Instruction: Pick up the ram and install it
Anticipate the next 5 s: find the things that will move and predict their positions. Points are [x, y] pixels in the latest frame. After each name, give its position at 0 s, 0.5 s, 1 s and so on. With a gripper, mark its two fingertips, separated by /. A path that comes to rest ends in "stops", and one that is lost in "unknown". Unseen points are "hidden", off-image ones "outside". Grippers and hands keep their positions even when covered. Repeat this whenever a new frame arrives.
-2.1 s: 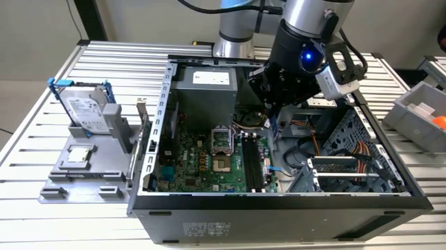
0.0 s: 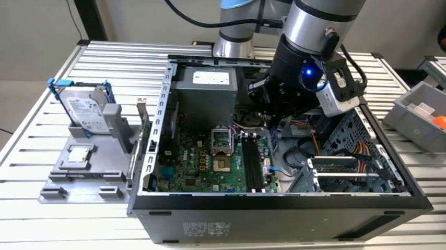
RAM stick: [273, 137] [273, 140] [272, 142] [271, 144] [270, 147] [270, 149] [270, 151] [269, 152] stops
gripper: [271, 126]/[271, 126] [270, 128]/[270, 128] [270, 130]/[270, 130] [269, 133]/[269, 133] [269, 134]/[269, 134] [268, 136]/[268, 136] [268, 138]/[268, 138] stops

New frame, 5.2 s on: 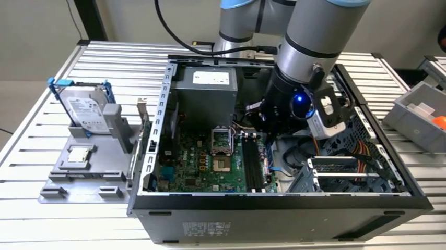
RAM stick: [268, 155] [268, 156] [268, 156] [268, 157] [268, 158] [267, 160] [267, 162] [266, 164] [265, 166] stops
gripper: [267, 142]/[267, 142] [267, 142]/[267, 142] [268, 143]/[268, 143] [268, 144]/[268, 144] [268, 145]/[268, 145] [267, 147]/[267, 147] [267, 150]/[267, 150] [266, 152]/[266, 152] [266, 153]/[266, 153] [264, 155]/[264, 155] [264, 157]/[264, 157]

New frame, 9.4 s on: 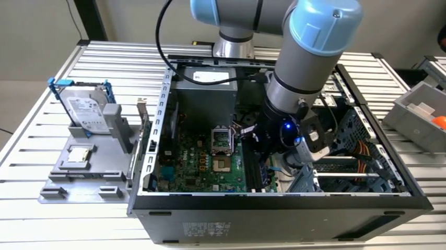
gripper: [261, 159]/[261, 159] [261, 159]/[261, 159] [261, 160]/[261, 160] [261, 161]/[261, 161] [261, 160]/[261, 160] [261, 159]/[261, 159] [261, 159]/[261, 159] [260, 159]/[260, 159] [260, 160]/[260, 160] [260, 160]/[260, 160] [280, 158]/[243, 156]

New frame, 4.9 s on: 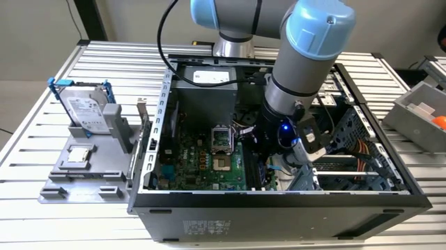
gripper: [280, 158]/[243, 156] [281, 156]/[243, 154] [284, 150]/[245, 148] [285, 149]/[245, 147] [264, 151]/[264, 151] stops

